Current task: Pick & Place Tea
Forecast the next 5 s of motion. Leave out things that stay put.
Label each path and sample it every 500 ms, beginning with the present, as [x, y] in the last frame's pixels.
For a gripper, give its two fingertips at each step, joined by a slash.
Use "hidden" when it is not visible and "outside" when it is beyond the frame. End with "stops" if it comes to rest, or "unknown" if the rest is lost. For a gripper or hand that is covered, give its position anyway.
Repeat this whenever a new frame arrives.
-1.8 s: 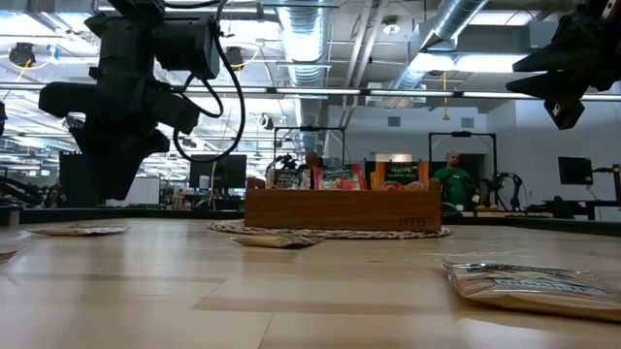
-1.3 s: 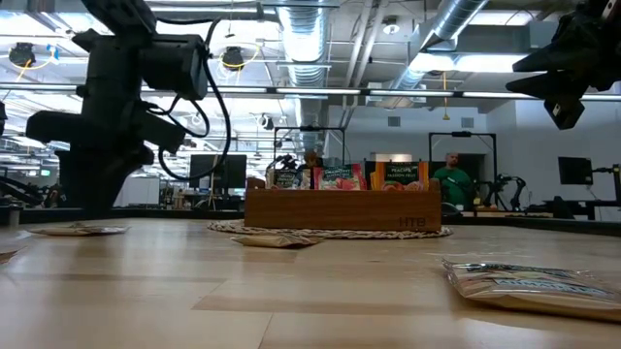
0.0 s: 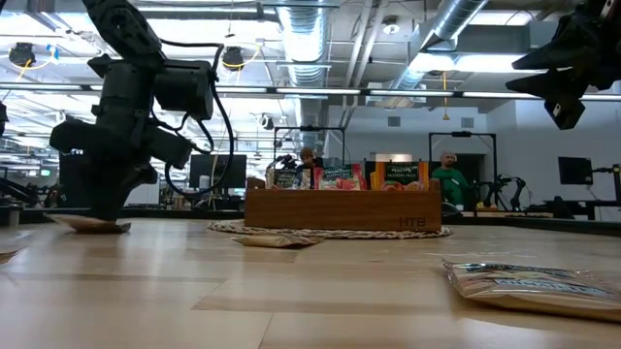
tan tea packet: [89, 225] [156, 182] [223, 138] [267, 121] [277, 143] [286, 164] [288, 173] stops
robot's left gripper: [96, 239]/[95, 238] [127, 215]/[127, 215] [214, 129]/[214, 129] [279, 122]/[279, 122] [301, 112]/[301, 112] [294, 141]/[294, 141] [292, 153]/[292, 153] [292, 158]/[292, 158] stops

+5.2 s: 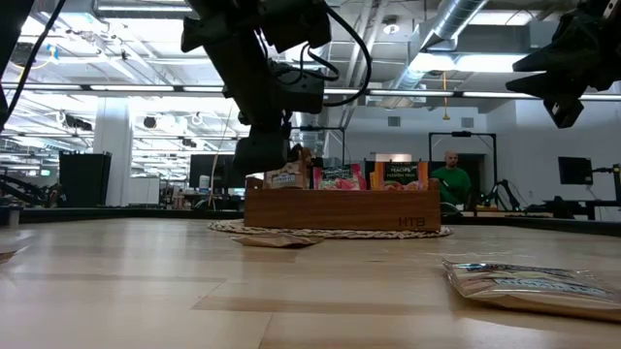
tan tea packet: [287, 176] [287, 176] [288, 187] [288, 194] stops
tan tea packet: [278, 240] [278, 240] [278, 240] [278, 240] [278, 240] [278, 240] [278, 240] [278, 240] [278, 240] [278, 240] [231, 238]
robot's left gripper: [289, 153]/[289, 154] [289, 154]/[289, 154] [289, 152]/[289, 156] [282, 122]/[280, 136] [277, 54]/[277, 71] [268, 78]/[269, 80] [274, 81]/[274, 77] [309, 96]/[312, 82] [311, 147]/[317, 139] [301, 218]/[304, 216] [243, 253]/[251, 253]

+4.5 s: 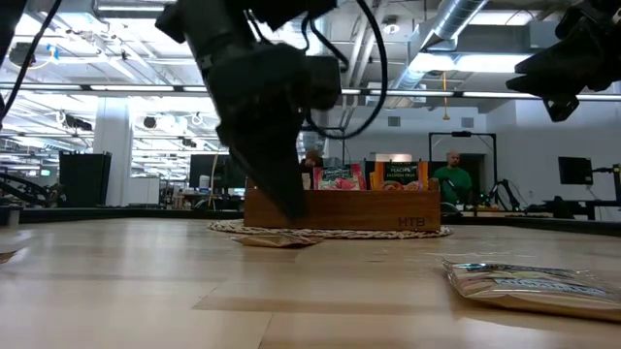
tan tea packet: [278, 240] [231, 238] [185, 237] [185, 237] [185, 237] [185, 237] [185, 237] [185, 237] [189, 235] [196, 233] [224, 191]
robot's left gripper: [301, 218]/[304, 216] [243, 253]/[251, 253] [225, 210]/[238, 206] [191, 175]/[196, 173] [199, 174]/[201, 174] [198, 188]/[195, 190] [212, 192]/[209, 193] [195, 215]/[188, 218] [203, 224]/[196, 225] [195, 252]/[191, 254] [193, 236]/[192, 236]

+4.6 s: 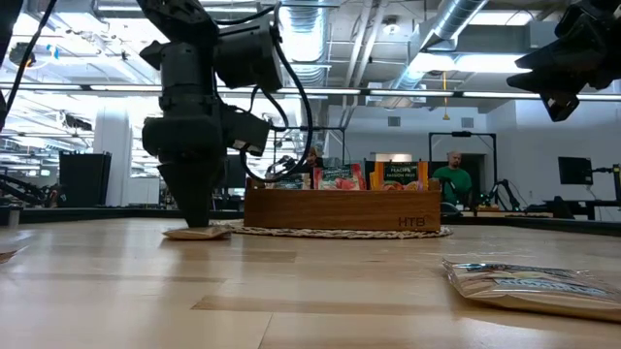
tan tea packet: [198, 233] [230, 180] [263, 128] [281, 123] [298, 152] [290, 175] [289, 189] [289, 193] stops
robot's left gripper: [193, 253]/[189, 254] [185, 226]/[185, 226] [253, 122]/[253, 122] [285, 119]/[285, 119] [297, 148]/[297, 148] [288, 163]/[288, 163] [287, 177]/[287, 177] [287, 178]/[287, 178] [288, 177]/[286, 184] [284, 139]/[277, 154] [284, 108]/[277, 123]

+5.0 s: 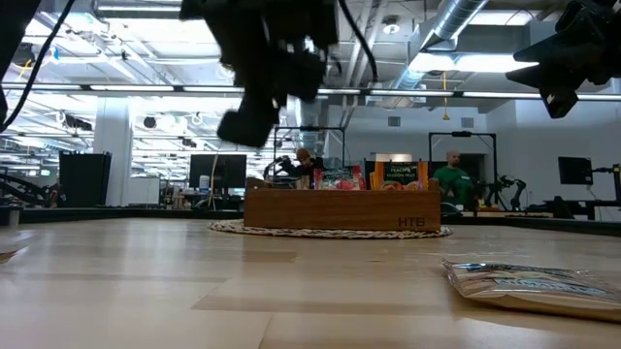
tan tea packet: [3, 256] [3, 256] [3, 256] [3, 256] [3, 256] [3, 257] [2, 257] [2, 258] [6, 258] [23, 256] [50, 254]
robot's left gripper: [284, 108]/[277, 123] [218, 41]/[215, 31] [129, 1]/outside [51, 149]/[17, 144] [51, 174]/[10, 168] outside outside outside outside outside [13, 225]/[13, 225]

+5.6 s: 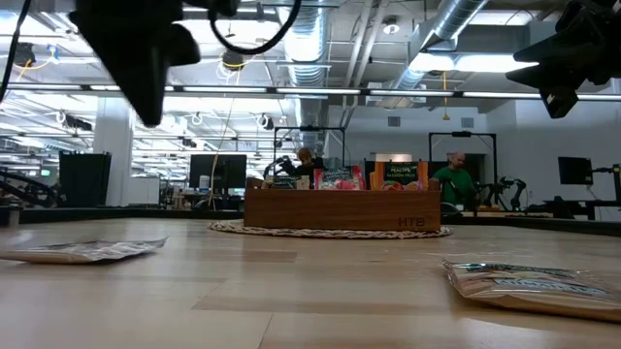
tan tea packet: [82, 251] [82, 251] [82, 251] [82, 251] [82, 251] [85, 250] [108, 243] [173, 200] [266, 132] [286, 146] [302, 157]
robot's left gripper: [150, 128]/[150, 128] [129, 129]/[129, 129] [149, 151]/[137, 144] [135, 202]/[115, 197] [139, 230]/[117, 228] [124, 267]/[98, 267] [138, 265]/[131, 267] [160, 239]/[160, 239] [267, 126]/[267, 126] [300, 124]/[300, 124] [300, 143]/[300, 143]

